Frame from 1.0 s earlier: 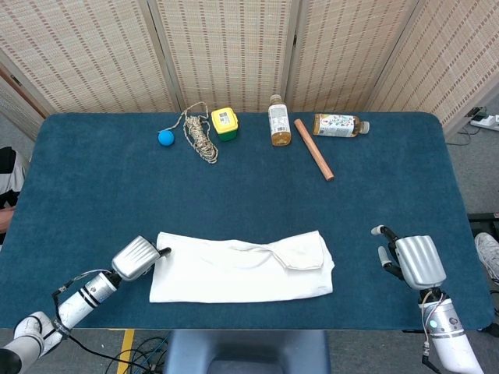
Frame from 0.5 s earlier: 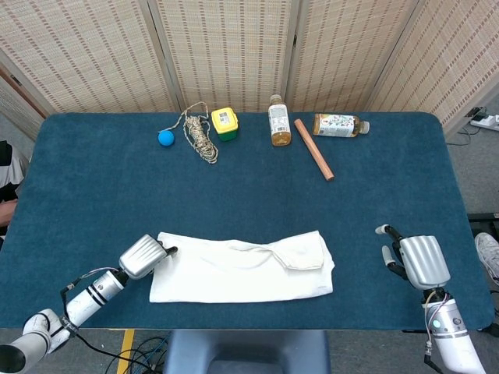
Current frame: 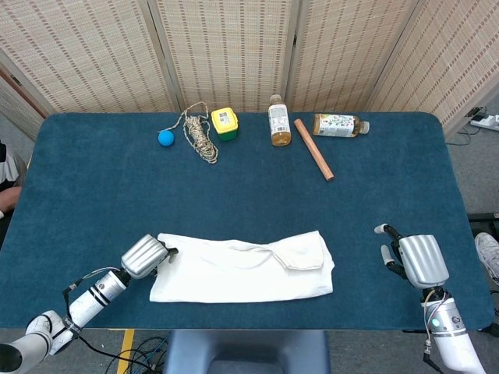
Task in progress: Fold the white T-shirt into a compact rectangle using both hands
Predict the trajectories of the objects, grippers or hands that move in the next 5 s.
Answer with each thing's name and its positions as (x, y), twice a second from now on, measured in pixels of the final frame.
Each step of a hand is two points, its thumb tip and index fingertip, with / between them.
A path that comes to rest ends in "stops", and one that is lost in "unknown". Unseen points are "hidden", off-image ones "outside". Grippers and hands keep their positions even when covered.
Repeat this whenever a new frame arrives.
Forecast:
white T-shirt: (243, 269) (243, 269) (243, 269) (242, 267) (210, 266) (205, 266) (218, 266) (234, 266) (242, 266) (245, 266) (246, 266)
left robot hand: (161, 267)/(172, 260) (163, 266)/(170, 261) (163, 265)/(169, 262) (148, 263)/(154, 259) (116, 260)/(122, 257) (118, 256)/(125, 253) (157, 252)/(164, 248) (203, 257)/(210, 252) (236, 265)/(243, 258) (254, 268)/(260, 260) (266, 269)/(272, 259)
right robot hand: (384, 247)/(375, 230) (384, 247)/(375, 230) (384, 247)/(376, 230) (383, 247)/(374, 230) (377, 246)/(369, 229) (383, 245)/(374, 228) (394, 246)/(386, 229) (404, 247)/(397, 230) (411, 248)/(404, 230) (415, 249)/(408, 231) (420, 250)/(413, 231)

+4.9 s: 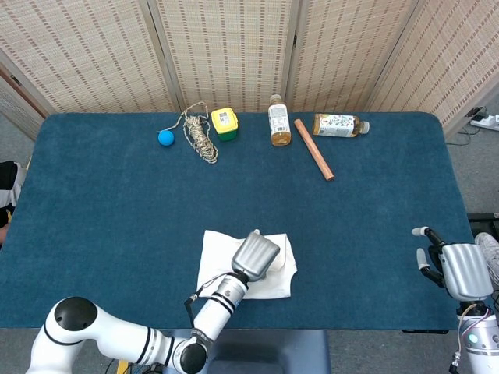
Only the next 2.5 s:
left robot hand: (265, 269)/(271, 259) (270, 269)/(276, 259) (279, 265)/(296, 229) (257, 256)/(274, 221) (204, 245)/(216, 210) (142, 244)/(146, 208)
right robot hand: (419, 250)/(412, 231) (422, 250)/(415, 231) (422, 250)/(414, 231) (420, 250)/(413, 231) (420, 250)/(413, 229) (429, 253)/(422, 221)

